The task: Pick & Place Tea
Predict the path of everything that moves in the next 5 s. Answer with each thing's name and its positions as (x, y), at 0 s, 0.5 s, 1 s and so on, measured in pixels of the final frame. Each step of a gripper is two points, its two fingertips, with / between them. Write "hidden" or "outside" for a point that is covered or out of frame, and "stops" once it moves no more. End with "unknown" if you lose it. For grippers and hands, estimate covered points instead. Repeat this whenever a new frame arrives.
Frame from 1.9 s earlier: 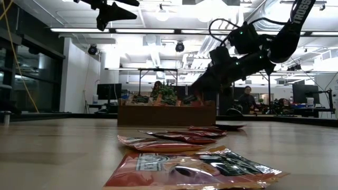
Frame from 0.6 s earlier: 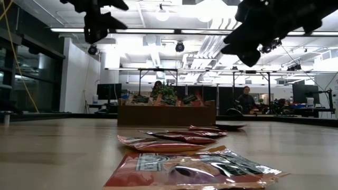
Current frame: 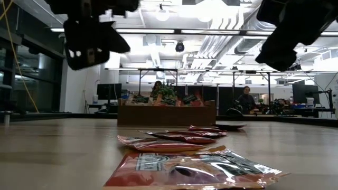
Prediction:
orange-red tea packet: (191, 169) (191, 169) (187, 163) (247, 167) (255, 167) (259, 164) (260, 163) (260, 157) (266, 149) (261, 87) (256, 25)
red tea packet with orange edges: (160, 145) (160, 145) (161, 143) (182, 145) (186, 145) (188, 144) (188, 143) (186, 142) (177, 141) (172, 142) (167, 144)
dark red tea packet: (180, 138) (180, 138) (184, 136) (186, 127) (190, 127) (189, 126) (189, 125) (192, 122) (193, 125) (194, 131) (195, 137)
robot's left gripper: (125, 47)/(127, 7) (149, 95)/(142, 65) (136, 144)/(120, 145) (156, 171)/(149, 184) (166, 169)/(165, 182) (170, 166)/(171, 178) (171, 164)/(173, 177) (170, 165)/(171, 178) (144, 145)/(134, 149) (171, 52)/(168, 32) outside
robot's right gripper: (263, 48)/(257, 60) (268, 24)/(260, 43) (253, 29)/(249, 53) (304, 79)/(310, 117) (311, 136)/(330, 163) (291, 128)/(328, 183) (265, 152)/(289, 183) (271, 170)/(272, 170) (296, 163)/(296, 163) (289, 75)/(289, 76) (275, 22)/(275, 22)

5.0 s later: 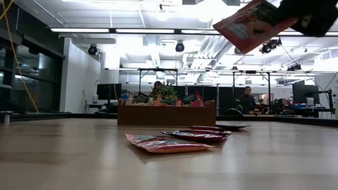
orange-red tea packet: (256, 25) (228, 38) (210, 42) (193, 39) (176, 55) (169, 78) (169, 96) (168, 98) (168, 101) (168, 105) (168, 107)
robot's left gripper: outside outside outside (147, 5)/outside (120, 13)/(121, 1) (109, 19)/(109, 6) (107, 22)/(106, 9) (106, 22)/(105, 10) stops
robot's right gripper: (275, 22)/(275, 22) (244, 35)/(244, 35) (221, 46)/(221, 46) (203, 35)/(203, 35) (181, 47)/(181, 47) (178, 76)/(178, 76) (177, 89)/(177, 89) (176, 92)/(176, 92) (176, 96)/(176, 96) (175, 99)/(174, 99) (166, 90)/(166, 92)

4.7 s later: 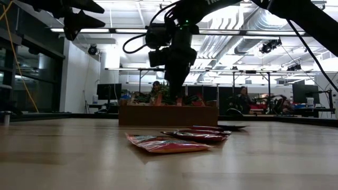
red tea packet with orange edges: (167, 144) (167, 144) (167, 144) (167, 144) (167, 144) (167, 144) (167, 144) (167, 144) (167, 144) (163, 143) (160, 143)
robot's left gripper: (106, 23)/(104, 10) (105, 24)/(104, 12) (103, 29)/(103, 16) (103, 37)/(102, 24) (106, 46)/(102, 31) (105, 54)/(100, 32) (109, 67)/(109, 41) (119, 87)/(122, 61) (117, 107)/(121, 83) (114, 114)/(118, 91) (109, 130)/(116, 109)
robot's right gripper: (173, 98)/(172, 99) (162, 81)/(162, 84) (160, 57)/(161, 61) (167, 47)/(167, 48) (171, 33)/(171, 33) (170, 35)/(170, 35) (172, 38)/(172, 38) (197, 100)/(197, 100) (191, 132)/(191, 132) (181, 150)/(181, 150) (180, 151)/(180, 151)

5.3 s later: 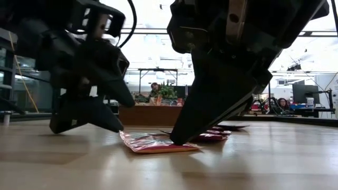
red tea packet with orange edges: (158, 143) (156, 144) (154, 144) (155, 145) (153, 146) (149, 147) (132, 136) (123, 96) (155, 50) (162, 65) (170, 79)
robot's left gripper: (119, 137)/(129, 116) (102, 142)/(119, 119) (118, 139)/(134, 123) (123, 154)/(141, 133) (122, 146)/(122, 145) (125, 146)/(125, 146) (121, 131)/(121, 131) (113, 81)/(113, 81) (148, 43)/(148, 43) (154, 59)/(154, 59) (162, 73)/(162, 73)
robot's right gripper: (179, 151)/(179, 151) (177, 150)/(177, 150) (173, 148)/(173, 148) (175, 148)/(175, 148) (173, 148)/(173, 148) (174, 135)/(174, 135) (186, 20)/(186, 20) outside (212, 16)/(212, 16) (235, 42)/(235, 42) (245, 54)/(245, 54)

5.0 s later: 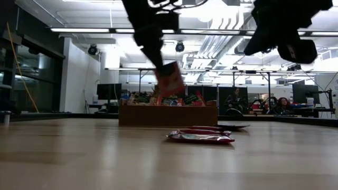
red tea packet with orange edges: (170, 79) (169, 84) (168, 89) (167, 93) (164, 99) (165, 100) (165, 101) (165, 102) (165, 104) (166, 106) (166, 107)
robot's left gripper: (162, 73)/(162, 73) (163, 84)/(163, 84) (158, 86)/(158, 86) (161, 85)/(161, 85) (160, 86)/(160, 86) (159, 86)/(161, 86) (164, 85)/(165, 85) (168, 83)/(169, 83) (168, 84)/(169, 83) (167, 95)/(168, 94) (167, 92)/(168, 92)
robot's right gripper: (245, 54)/(245, 54) (249, 55)/(249, 56) (251, 56)/(251, 56) stops

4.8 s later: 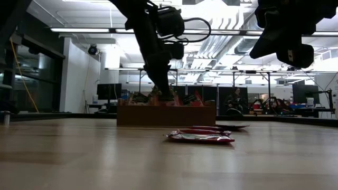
dark red tea packet: (201, 138) (201, 138) (201, 138) (201, 138) (201, 138) (201, 138) (201, 138) (198, 139) (193, 139) stops
robot's left gripper: (167, 94)/(168, 94) (166, 92)/(167, 92) (170, 64)/(173, 61) (163, 77)/(165, 73) (143, 76)/(150, 69) (133, 103)/(144, 93) (138, 100)/(149, 87) (143, 113)/(154, 101) (145, 112)/(156, 99) (146, 142)/(159, 130) (155, 139)/(168, 127)
robot's right gripper: (251, 57)/(251, 57) (251, 57)/(251, 57) (252, 57)/(252, 57) (246, 66)/(246, 66) (231, 80)/(231, 80) (211, 93)/(211, 93) (226, 109)/(226, 109) (212, 118)/(212, 118) (221, 156)/(221, 156) stops

